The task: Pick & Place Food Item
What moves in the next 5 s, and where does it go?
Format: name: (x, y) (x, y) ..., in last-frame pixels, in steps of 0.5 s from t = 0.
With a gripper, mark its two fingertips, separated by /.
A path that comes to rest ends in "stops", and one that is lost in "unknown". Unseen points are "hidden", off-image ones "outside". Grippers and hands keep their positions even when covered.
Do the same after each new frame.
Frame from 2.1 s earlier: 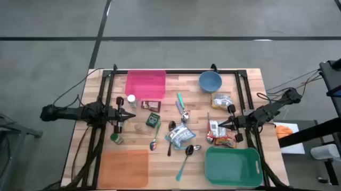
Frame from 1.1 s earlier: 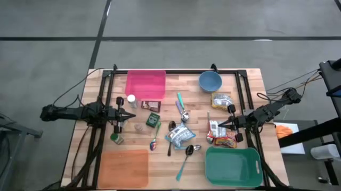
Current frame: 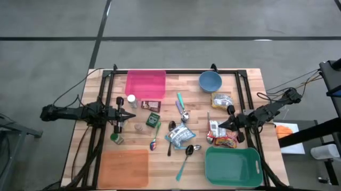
robot's right gripper: (219, 127)/(219, 127) (219, 130)/(219, 130) (211, 124)/(211, 124) (210, 124)/(210, 123) (208, 131)/(211, 124) (211, 138)/(214, 129) stops

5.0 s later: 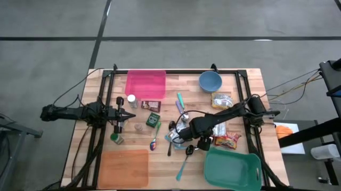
red and silver snack bag: (217, 129) (217, 128) (217, 128) (216, 127) hidden hidden hidden (203, 120) stops
robot's right gripper: (209, 138)/(211, 130) (209, 137)/(211, 129) (210, 134)/(211, 131) (210, 131)/(210, 131) (211, 123)/(211, 123) (216, 114)/(216, 113) (227, 114)/(227, 114) (220, 116)/(220, 116) (210, 119)/(212, 112) (202, 121)/(204, 110) (197, 125)/(197, 115)

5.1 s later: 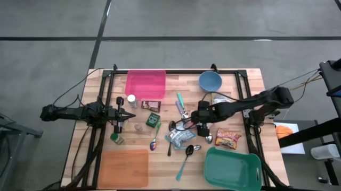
red and silver snack bag: (203, 120) (203, 120) (203, 120) (203, 120) (203, 120) (203, 120) (205, 119) (207, 117) (210, 118) (220, 131) (230, 143)
robot's right gripper: (196, 125)/(196, 115) (194, 128)/(194, 118) (196, 129)/(196, 119) (197, 129)/(197, 119) (197, 129)/(197, 120) (197, 125)/(197, 122) (197, 124)/(197, 123) (197, 122)/(197, 122) (203, 117)/(203, 117) (214, 126)/(214, 126) (228, 145)/(228, 144)

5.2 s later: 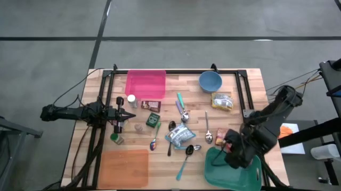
red and silver snack bag: (234, 149) (238, 167) hidden hidden hidden (235, 173) stops
robot's right gripper: (232, 151)/(232, 151) (234, 166)/(234, 166) (236, 171)/(236, 171) (235, 169)/(236, 169) (233, 172)/(236, 169) (231, 173)/(239, 165) (231, 162)/(239, 153) (224, 142)/(232, 132) (223, 117)/(232, 109) (224, 114)/(233, 107) (223, 111)/(232, 105)

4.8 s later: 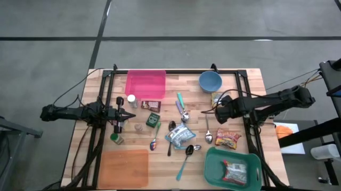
yellow and silver snack bag: (222, 101) (222, 101) (222, 101) (222, 101) (222, 101) (222, 101) (222, 102) (222, 102) (220, 104) (215, 108) (210, 127)
robot's right gripper: (224, 113)/(233, 107) (223, 111)/(231, 105) (223, 110)/(231, 104) (224, 112)/(232, 106) (223, 111)/(231, 106) (224, 110)/(229, 108) (226, 109)/(227, 109) (226, 111)/(227, 110) (227, 112)/(228, 112) (224, 117)/(224, 116) (221, 134)/(222, 133)

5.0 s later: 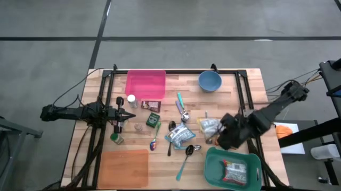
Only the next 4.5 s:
yellow and silver snack bag: (210, 127) (219, 148) (223, 162) (221, 167) stops
robot's right gripper: (221, 134)/(222, 133) (232, 156)/(233, 155) (238, 171)/(239, 170) (234, 172)/(235, 171) (231, 173)/(232, 171) (229, 173)/(232, 169) (229, 173)/(235, 164) (228, 151)/(235, 143) (224, 134)/(231, 126) (227, 130)/(235, 124)

